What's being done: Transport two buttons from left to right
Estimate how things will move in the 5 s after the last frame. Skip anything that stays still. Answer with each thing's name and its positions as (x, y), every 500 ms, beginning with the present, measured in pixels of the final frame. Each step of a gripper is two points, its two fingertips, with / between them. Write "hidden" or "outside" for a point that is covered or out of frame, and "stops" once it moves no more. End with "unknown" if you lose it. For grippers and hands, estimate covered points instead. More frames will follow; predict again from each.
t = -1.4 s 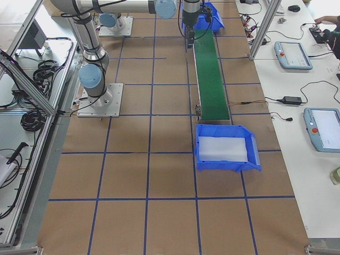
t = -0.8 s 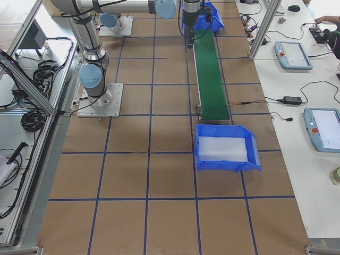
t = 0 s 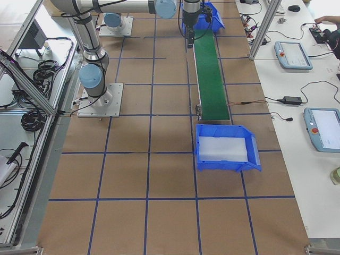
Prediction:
robot's left gripper: outside/(197, 4) (203, 8)/(202, 14) (203, 12)/(203, 18) (203, 14)/(202, 20) (203, 16)/(202, 22) (203, 18)/(202, 23) (204, 17)/(204, 20) (202, 3)/(202, 6) (200, 5)/(200, 8) (202, 24)/(203, 27) (201, 33)/(202, 37)

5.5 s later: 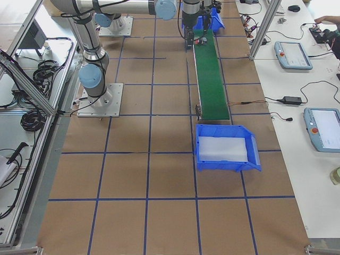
red-capped push button: (200, 41) (200, 43) (201, 44) (201, 45) (201, 46) (201, 47) (202, 49) (202, 50) (202, 51) stops
robot's left gripper: (204, 26)/(205, 33) (206, 12)/(206, 19) (202, 4)/(200, 10) (197, 6)/(194, 12) (195, 11)/(193, 15) (193, 15)/(191, 19) (192, 18)/(191, 21) stops
robot's right gripper: (186, 38)/(188, 49) (186, 38)/(188, 49) (187, 37)/(189, 48) (186, 36)/(188, 46) (187, 35)/(189, 46) (187, 36)/(189, 46) (186, 36)/(188, 47) (186, 35)/(189, 45) (191, 34)/(192, 44) (201, 38)/(201, 48) (207, 40)/(208, 49)

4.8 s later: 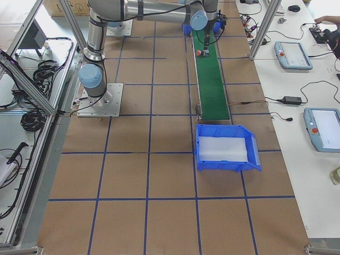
red-capped push button: (202, 53) (203, 54) (203, 56) (203, 57) (203, 58) (203, 60) (204, 61) (206, 62) (207, 63) (210, 74) (212, 88)
robot's left gripper: (193, 19)/(192, 22) (193, 19)/(192, 23) (192, 20)/(191, 23) (193, 19)/(192, 22) (194, 14)/(193, 16) (192, 4)/(192, 6) (193, 5)/(192, 8) (198, 17)/(198, 20) (201, 24)/(201, 26) (202, 24)/(202, 29) (198, 9)/(198, 16)
robot's right gripper: (205, 39)/(205, 49) (208, 41)/(208, 50) (207, 44)/(208, 53) (207, 46)/(208, 55) (207, 49)/(208, 58) (206, 52)/(207, 61) (205, 57)/(206, 61) (206, 58)/(207, 62) (210, 59)/(211, 64) (215, 68)/(217, 72) (216, 84)/(219, 89)

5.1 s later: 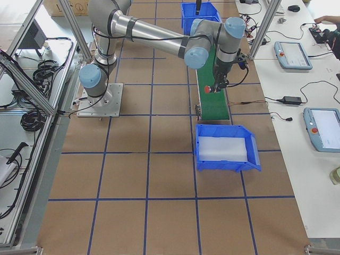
red-capped push button: (212, 89) (212, 106) (213, 122) (214, 138) (215, 143) (215, 146) (214, 148) stops
yellow-capped push button: hidden hidden hidden (205, 37) (205, 38) (205, 39) (205, 41) (205, 42) (206, 43) (206, 44) hidden
robot's left gripper: (197, 7)/(196, 14) outside outside outside outside stops
robot's right gripper: (216, 86)/(219, 91) (214, 103)/(217, 109) (215, 123)/(218, 129) (218, 134)/(220, 141) (220, 138)/(222, 144) (219, 141)/(221, 147) (218, 143)/(220, 149) (217, 144)/(219, 151) (217, 143)/(219, 151) (218, 142)/(220, 151) (216, 135)/(219, 144)

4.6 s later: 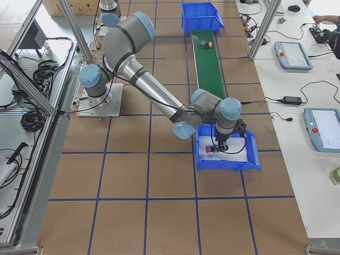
yellow-capped push button: (206, 45) hidden hidden hidden hidden (207, 52) (207, 52) (208, 54) (208, 55) (208, 56) (208, 58)
robot's right gripper: (218, 141)/(220, 150) (216, 130)/(219, 140) (215, 105)/(219, 115) (215, 81)/(219, 92) (211, 65)/(213, 75) (204, 54)/(205, 62) (202, 50)/(201, 58) (202, 49)/(201, 57) (204, 49)/(202, 56) (206, 49)/(204, 57) (206, 51)/(205, 58)

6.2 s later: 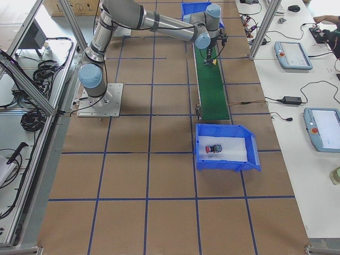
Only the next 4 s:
yellow-capped push button: (210, 62) (212, 68) (213, 76) (214, 92) (218, 110) (221, 127) (225, 137) (230, 143) (234, 149)
robot's right gripper: (208, 59)/(208, 62) (210, 61)/(210, 65) (211, 73)/(212, 77) (210, 90)/(212, 94) (208, 111)/(210, 116) (216, 126)/(218, 132) (226, 135)/(229, 141) (231, 140)/(233, 147) (232, 145)/(234, 151)

